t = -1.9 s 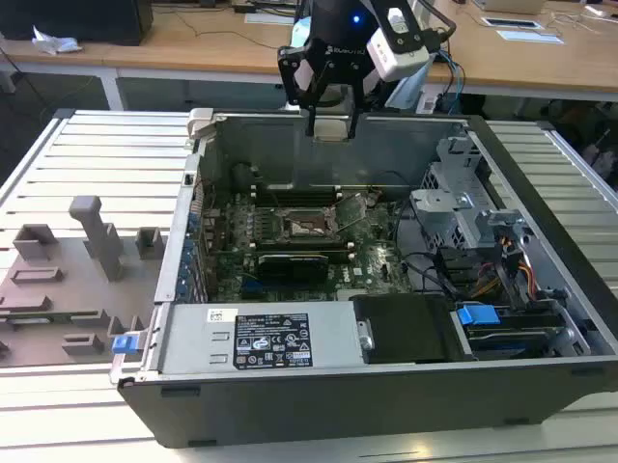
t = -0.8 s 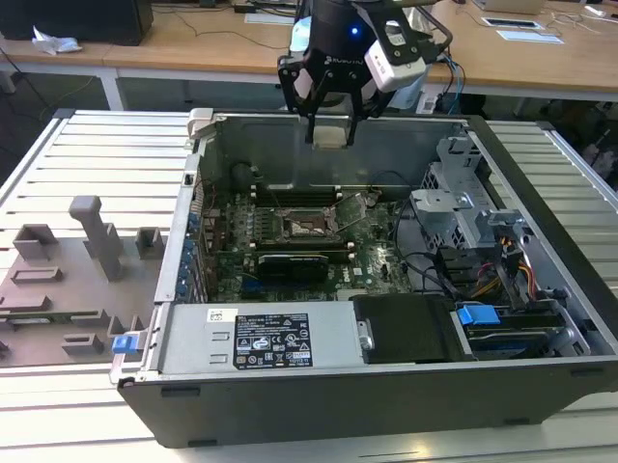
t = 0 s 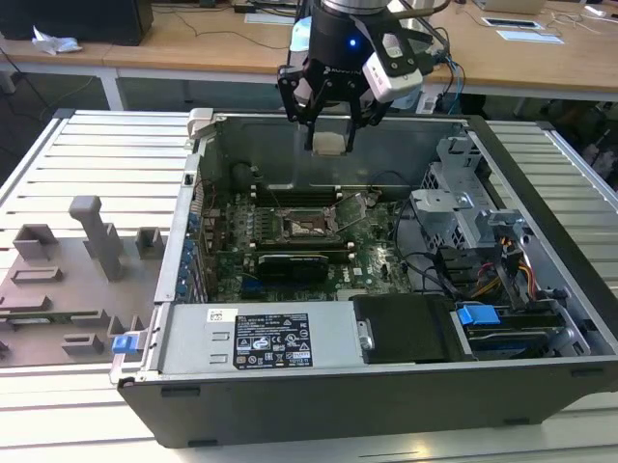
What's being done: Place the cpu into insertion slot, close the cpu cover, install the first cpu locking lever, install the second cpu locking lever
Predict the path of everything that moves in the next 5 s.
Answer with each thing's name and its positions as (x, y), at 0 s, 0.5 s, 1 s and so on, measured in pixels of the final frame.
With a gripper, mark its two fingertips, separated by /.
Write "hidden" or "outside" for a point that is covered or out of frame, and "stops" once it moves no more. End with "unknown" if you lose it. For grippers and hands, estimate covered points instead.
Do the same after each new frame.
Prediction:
silver cpu chip: (328, 144) (328, 146) (328, 148) (327, 150) (327, 152) (327, 153) (326, 154) (326, 157) (326, 159) stops
gripper: (344, 151)/(311, 150) (344, 153)/(311, 152) (343, 155)/(311, 154) (343, 157)/(310, 156) (343, 158)/(310, 157) (343, 160)/(310, 159) (342, 161)/(310, 160) (342, 163)/(310, 162) (342, 165)/(310, 164) stops

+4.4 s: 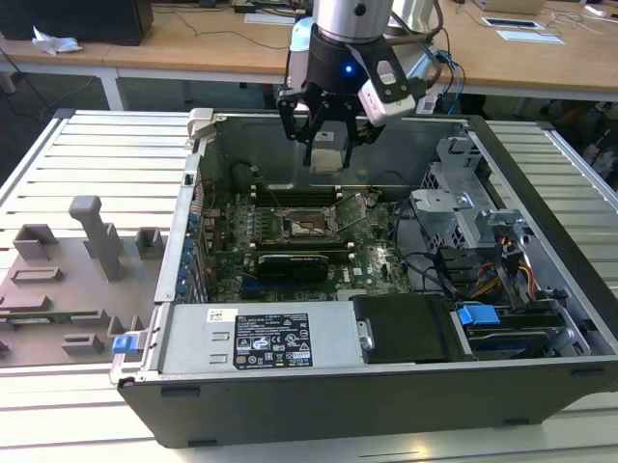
silver cpu chip: (326, 160) (326, 162) (326, 164) (326, 166) (325, 167) (325, 170) (325, 171) (324, 172) (324, 173) (324, 176) (324, 178)
gripper: (341, 167)/(309, 166) (341, 168)/(309, 167) (341, 170)/(309, 169) (341, 172)/(309, 171) (341, 173)/(309, 172) (340, 175)/(309, 174) (340, 177)/(309, 176) (340, 178)/(309, 177) (339, 179)/(309, 179) stops

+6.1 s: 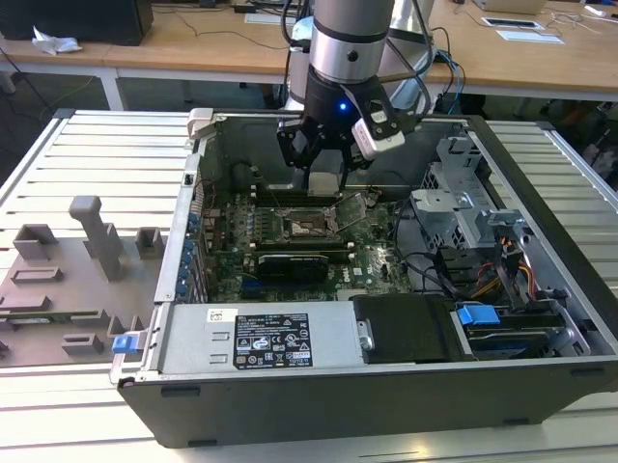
gripper: (338, 189)/(308, 188) (337, 194)/(307, 193) (337, 197)/(307, 197) (337, 201)/(307, 200) stops

